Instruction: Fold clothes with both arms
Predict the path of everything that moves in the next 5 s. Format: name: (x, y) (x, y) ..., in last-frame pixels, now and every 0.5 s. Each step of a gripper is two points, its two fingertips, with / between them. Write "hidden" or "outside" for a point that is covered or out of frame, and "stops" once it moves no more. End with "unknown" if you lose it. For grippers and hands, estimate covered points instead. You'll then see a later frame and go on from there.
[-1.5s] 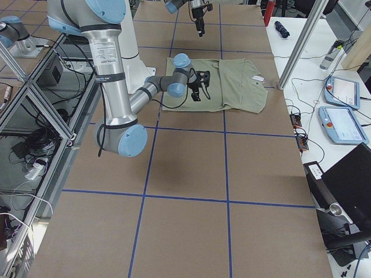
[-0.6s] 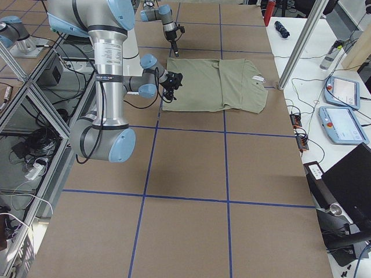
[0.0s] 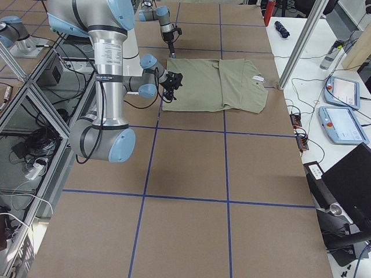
robot's right gripper: (181, 87)/(176, 99) (181, 87)/(176, 100) (181, 87)/(176, 99) (181, 87)/(176, 99) (181, 87)/(176, 100) (179, 91)/(174, 103) (172, 98)/(166, 107) (169, 103)/(163, 112) (168, 104)/(163, 113) (168, 105)/(164, 112) (167, 107)/(167, 107)

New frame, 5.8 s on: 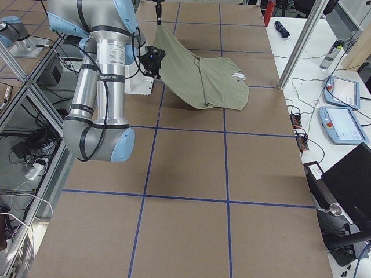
olive green shirt: (200, 75) (203, 81) (206, 80) (209, 80) (211, 81) (213, 83) stops
robot's left gripper: (159, 25)/(159, 25) (172, 28)/(172, 28) (201, 31)/(201, 31) (217, 37)/(217, 37) (221, 49)/(221, 49) (218, 55)/(218, 55) (218, 54)/(218, 55) (207, 47)/(206, 51) (192, 54)/(191, 57) (189, 58)/(189, 60) (189, 59)/(189, 60)
robot's right gripper: (159, 78)/(159, 78) (170, 72)/(169, 72) (200, 75)/(200, 76) (225, 78)/(225, 78) (242, 90)/(242, 91) (243, 95)/(242, 95) (240, 93)/(239, 96) (237, 84)/(235, 94) stops

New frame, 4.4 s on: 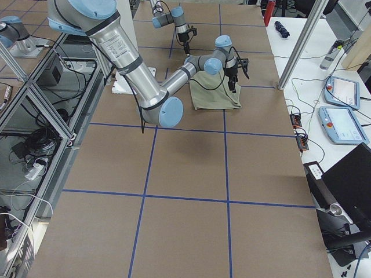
olive green shirt: (214, 83) (214, 83) (213, 81) (218, 74) (229, 68) stops
robot's left gripper: (189, 58)/(189, 60) (189, 60)/(189, 60) (197, 54)/(197, 54) (224, 46)/(224, 47) (248, 47)/(248, 47) (251, 44)/(250, 47) (242, 39)/(239, 46) stops
robot's right gripper: (236, 83)/(235, 93) (236, 82)/(235, 93) (237, 83)/(235, 93) (236, 83)/(234, 93) (236, 82)/(234, 92) (232, 77)/(230, 87) (235, 72)/(233, 80) (232, 78)/(230, 85) (230, 81)/(228, 87) stops

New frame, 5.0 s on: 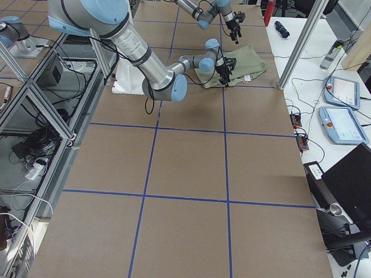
olive green shirt: (231, 67) (231, 67) (230, 68) (228, 70) (219, 77) (211, 83) stops
robot's right gripper: (229, 82)/(228, 87) (229, 83)/(228, 87) (229, 84)/(229, 84) (222, 81)/(222, 81) (200, 85)/(200, 85) (190, 92)/(190, 92) (192, 94)/(191, 95) (195, 83)/(194, 90) (195, 82)/(195, 89) (194, 87)/(195, 94) (195, 91)/(197, 96)

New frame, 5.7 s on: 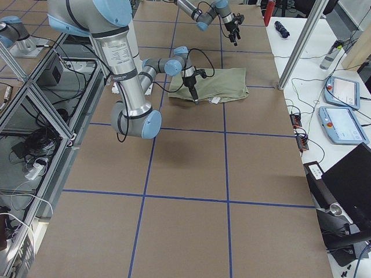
robot's left gripper: (238, 41)/(235, 48) (238, 42)/(235, 48) (238, 41)/(235, 48) (238, 42)/(235, 48) (238, 42)/(235, 48) (237, 42)/(234, 49) (237, 43)/(234, 49) (236, 45)/(233, 50) (220, 50)/(218, 53) (195, 56)/(194, 57) (179, 64)/(180, 65)
robot's right gripper: (195, 99)/(197, 104) (194, 100)/(197, 106) (203, 85)/(205, 93) (219, 80)/(221, 89) (222, 90)/(224, 98) (222, 95)/(224, 102) (224, 104)/(227, 111) (225, 106)/(228, 113) (218, 86)/(218, 96) (199, 75)/(196, 87) (191, 72)/(187, 84)

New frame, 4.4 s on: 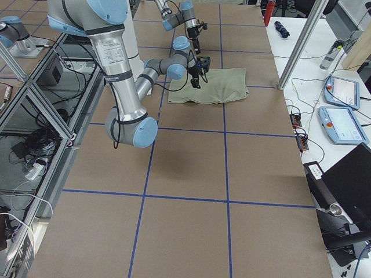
robot's left gripper: (197, 56)/(196, 56) (180, 63)/(181, 64) (175, 66)/(177, 67) (173, 68)/(175, 69) stops
robot's right gripper: (201, 76)/(198, 88) (192, 72)/(187, 84) (190, 73)/(186, 85) (189, 73)/(185, 86) (189, 73)/(185, 86) (188, 74)/(184, 86) (186, 76)/(181, 88) (179, 83)/(173, 94) (177, 87)/(171, 97) (179, 87)/(172, 97) (179, 86)/(174, 95)

